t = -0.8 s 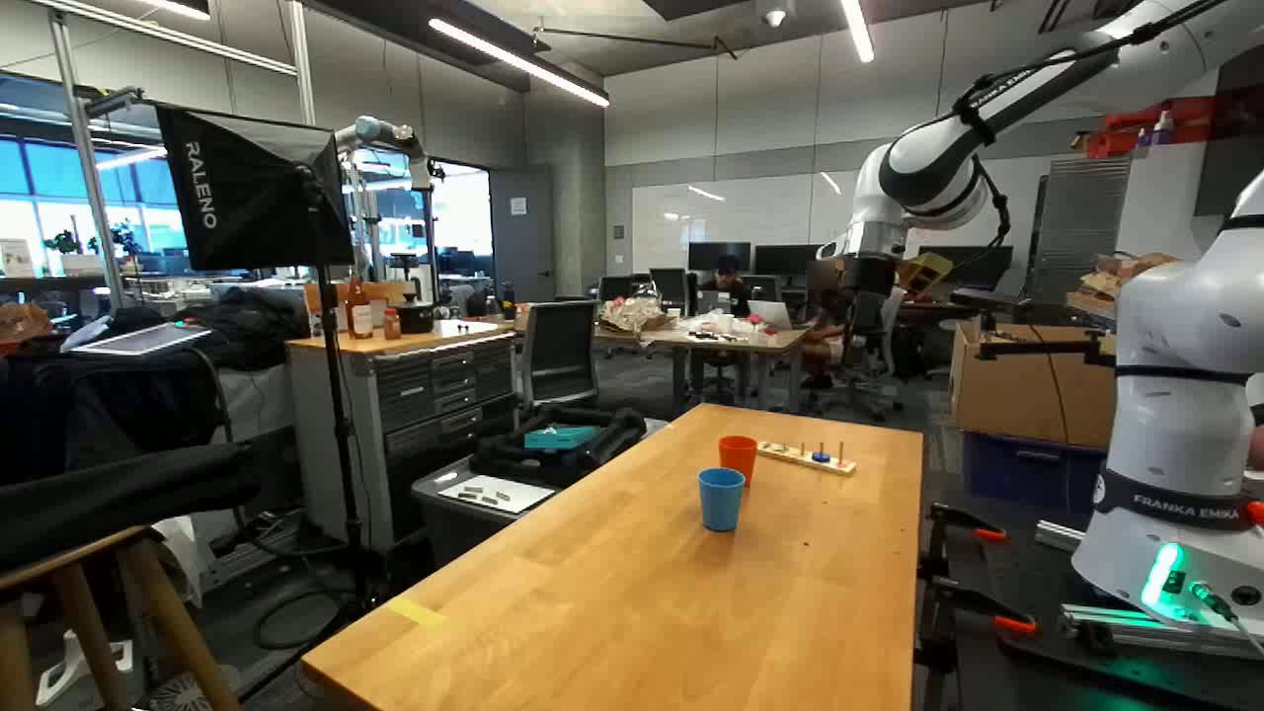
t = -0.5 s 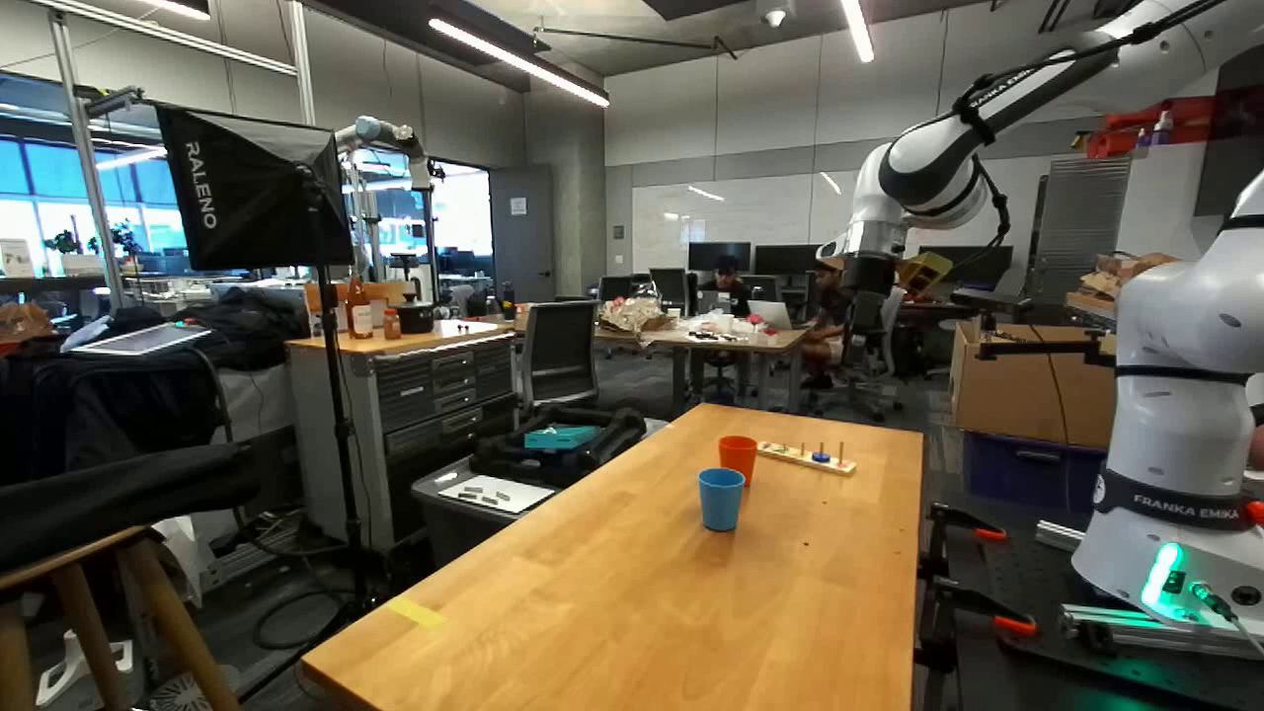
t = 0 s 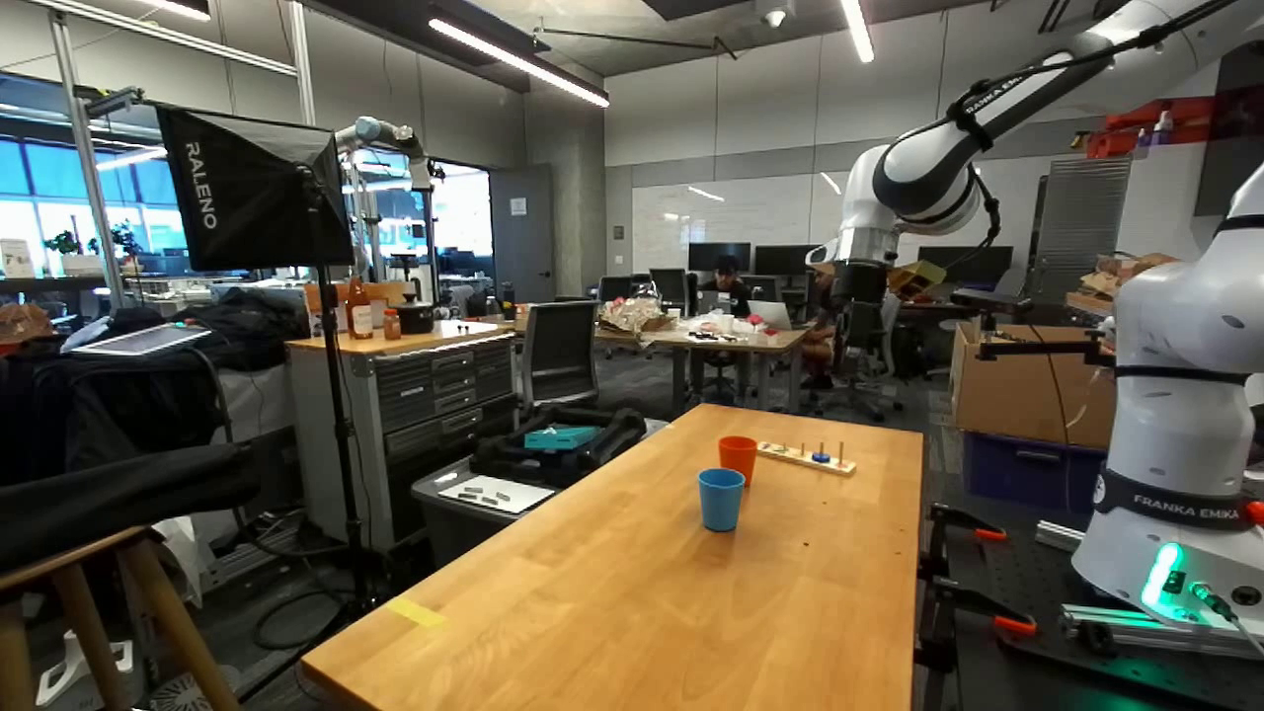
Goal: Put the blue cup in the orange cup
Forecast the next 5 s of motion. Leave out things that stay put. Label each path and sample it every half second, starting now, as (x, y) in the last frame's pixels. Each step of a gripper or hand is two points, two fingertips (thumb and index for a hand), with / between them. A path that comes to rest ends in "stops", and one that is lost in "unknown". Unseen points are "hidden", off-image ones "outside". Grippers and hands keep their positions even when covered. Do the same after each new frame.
blue cup: (721, 500) (721, 500) (721, 500) (721, 500) (721, 500) (707, 495) (688, 468) (696, 423) (713, 404) (728, 407) (737, 425)
human hand: outside outside (1025, 350)/(1011, 369) (1020, 351)/(1007, 369) (1016, 353)/(1002, 369) (1027, 335)/(1011, 351) (1063, 324)/(1046, 338) (1094, 319)/(1078, 333) (1098, 329)/(1081, 344) (1094, 345)/(1076, 360) (1091, 348)/(1073, 362)
gripper: (838, 375)/(849, 374) (788, 412)/(806, 422) (743, 450)/(757, 468) (725, 478)/(737, 499) (721, 498)/(726, 508) (712, 500)/(713, 502) (689, 475)/(689, 476) (695, 426)/(695, 428) (708, 395)/(708, 396) (731, 411)/(731, 412) (738, 423)/(738, 426)

